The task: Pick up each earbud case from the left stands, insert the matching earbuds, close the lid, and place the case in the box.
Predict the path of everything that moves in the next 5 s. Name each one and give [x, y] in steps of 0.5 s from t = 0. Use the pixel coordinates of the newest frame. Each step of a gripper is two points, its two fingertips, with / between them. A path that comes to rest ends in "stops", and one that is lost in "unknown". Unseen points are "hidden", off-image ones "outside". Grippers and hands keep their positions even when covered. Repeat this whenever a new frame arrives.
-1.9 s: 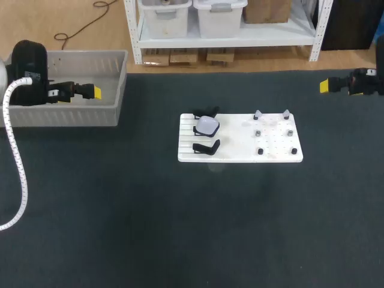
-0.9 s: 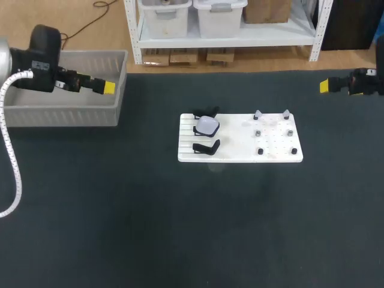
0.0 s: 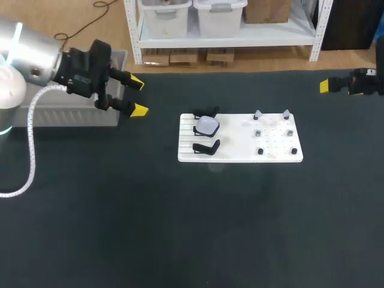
robot's left gripper: [141, 87]/[145, 110] [146, 86]/[148, 108] [155, 90]/[155, 115] [175, 101]/[173, 125] [187, 106]/[184, 129] [194, 114]/[191, 133] [197, 118]/[195, 130] [203, 119]/[201, 131] [206, 120]/[204, 130] stops

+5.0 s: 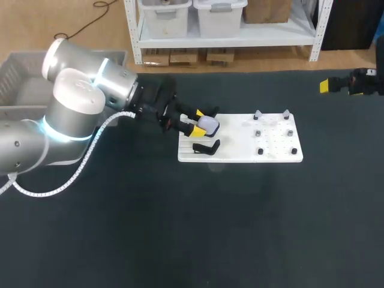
lavender earbud case: [207, 125] [208, 124] [205, 96] [202, 86] [202, 85] [207, 89] [211, 92] stops
robot's left gripper: [206, 122]/[204, 132] [206, 124]/[205, 129] [205, 96]/[204, 102] [202, 85]/[201, 92] [202, 85]/[201, 92] [209, 89]/[208, 96] [211, 93]/[210, 100] stops
robot's right gripper: [322, 89]/[349, 91] [322, 89]/[349, 91] [322, 89]/[349, 91] [322, 89]/[349, 91] [322, 89]/[349, 91] [305, 84]/[331, 78] [275, 99]/[301, 89] [240, 111]/[269, 100] [220, 108]/[249, 98] [213, 105]/[242, 96] [213, 101]/[242, 94]

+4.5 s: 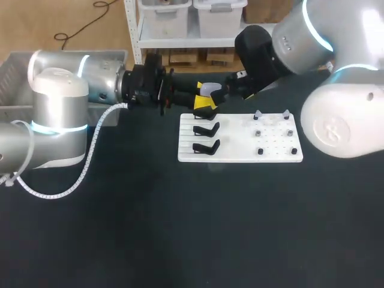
robot's right gripper: [213, 105]/[242, 96] [213, 101]/[242, 94] [215, 99]/[245, 92] [217, 90]/[247, 84] [223, 75]/[254, 66] [256, 86]/[291, 70] [268, 105]/[304, 93] [267, 105]/[303, 94] [269, 105]/[304, 93] [278, 106]/[313, 95] [276, 111]/[310, 103]

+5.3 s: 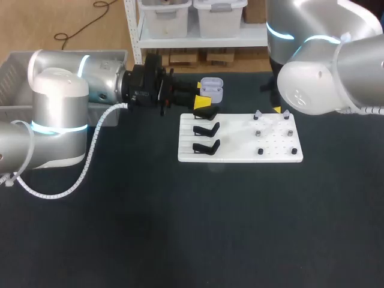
lavender earbud: [286, 113] hidden hidden hidden hidden hidden [286, 90] [272, 88] [260, 80] [247, 71] [234, 65]
robot's right gripper: [281, 111]/[301, 106] [279, 116]/[297, 112] [281, 117]/[294, 114] [283, 117]/[295, 114] [286, 117]/[293, 115] [287, 106]/[294, 104] [287, 85]/[294, 84] [272, 92]/[280, 91] [272, 92]/[280, 91] [258, 69]/[266, 67] [230, 67]/[238, 67]

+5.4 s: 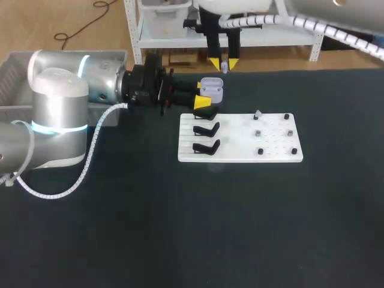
lavender earbud case: [212, 90] [212, 90] [212, 90] [212, 90] [213, 93] [216, 96] stops
lavender earbud: [224, 67] [226, 72] [225, 70] [223, 69] [218, 74] [221, 86] [222, 90] [221, 91] [220, 92] stops
robot's left gripper: [211, 93]/[211, 100] [211, 93]/[211, 100] [211, 93]/[211, 100] [211, 93]/[211, 100] [212, 94]/[211, 101] [216, 99]/[215, 106] stops
robot's right gripper: [223, 68]/[231, 68] [225, 73]/[232, 74] [225, 70]/[231, 72] [223, 68]/[229, 70] [217, 73]/[223, 75] [222, 88]/[228, 90] [221, 90]/[227, 92] [221, 93]/[226, 96] [220, 92]/[226, 94] [219, 93]/[225, 96] [221, 96]/[226, 98]

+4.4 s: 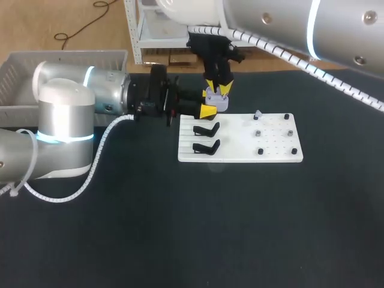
robot's right gripper: [219, 93]/[224, 95] [220, 95]/[226, 97] [217, 96]/[227, 100] [217, 62]/[248, 74] [264, 61]/[297, 77] [268, 59]/[301, 79] [269, 58]/[301, 81] [270, 59]/[301, 82] [277, 56]/[311, 77] [273, 75]/[310, 86] [267, 88]/[303, 97]

